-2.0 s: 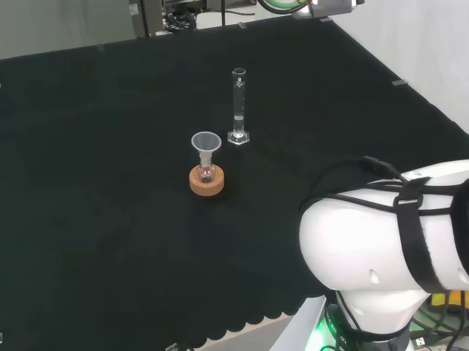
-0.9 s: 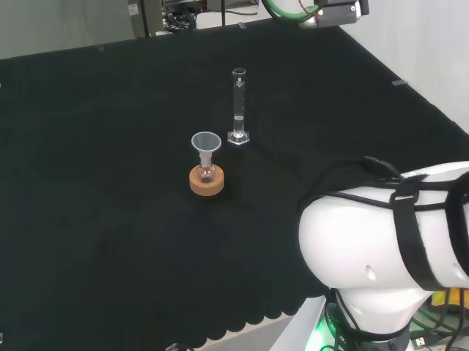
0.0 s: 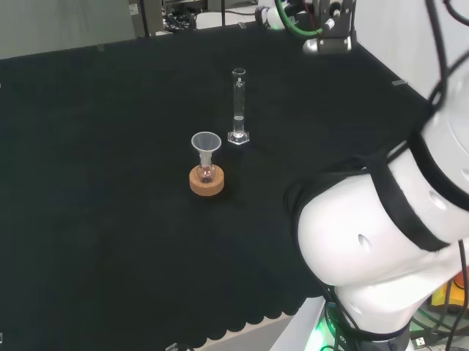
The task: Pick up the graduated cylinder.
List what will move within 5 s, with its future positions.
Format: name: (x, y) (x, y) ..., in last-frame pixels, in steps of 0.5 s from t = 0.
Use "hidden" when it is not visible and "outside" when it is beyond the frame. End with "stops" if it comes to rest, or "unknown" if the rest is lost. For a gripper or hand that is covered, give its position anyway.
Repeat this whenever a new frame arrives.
robot's hand: (269, 2) (267, 25) outside outside (276, 57) (271, 73) (260, 87) (249, 95) (242, 101) (239, 103) (235, 102)

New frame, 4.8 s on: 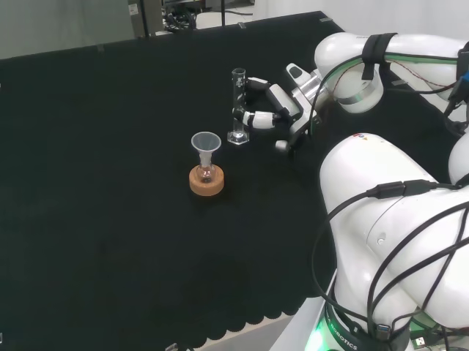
clear glass graduated cylinder: (239, 106) (239, 106) (239, 106) (239, 106) (239, 106) (239, 106) (239, 106) (239, 105) (240, 103) (245, 99) (251, 97)

